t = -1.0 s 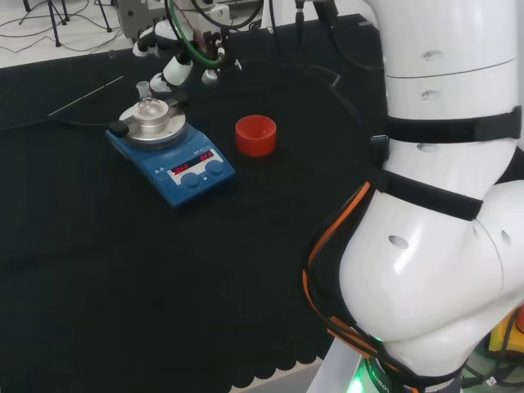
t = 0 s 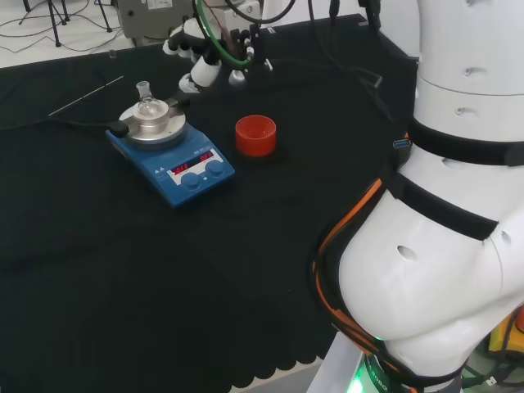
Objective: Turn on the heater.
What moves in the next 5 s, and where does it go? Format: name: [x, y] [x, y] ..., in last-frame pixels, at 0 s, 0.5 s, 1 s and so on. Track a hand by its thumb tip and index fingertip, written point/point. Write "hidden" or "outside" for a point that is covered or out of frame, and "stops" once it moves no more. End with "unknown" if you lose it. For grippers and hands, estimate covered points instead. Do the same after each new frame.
white and black robot hand: [187, 88]/[169, 51] [210, 104]/[189, 67] [220, 113]/[196, 79] [221, 122]/[196, 94] [223, 131]/[196, 109] [226, 140]/[196, 123] [227, 150]/[195, 138] [227, 161]/[193, 152] [220, 168]/[186, 160] [219, 174]/[184, 167] [219, 178]/[186, 172]

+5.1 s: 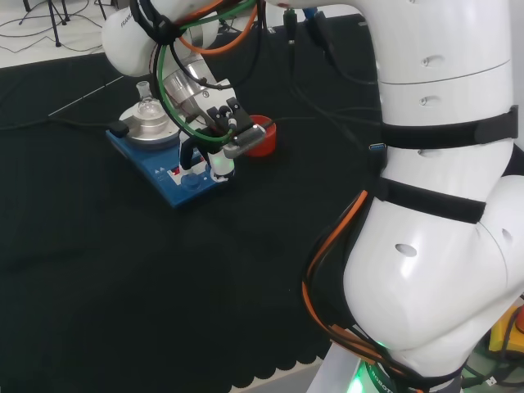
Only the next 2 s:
white and black robot hand: [219, 179]/[186, 173] [219, 179]/[187, 175] [219, 180]/[186, 176] [219, 182]/[183, 176] [214, 170]/[177, 164]

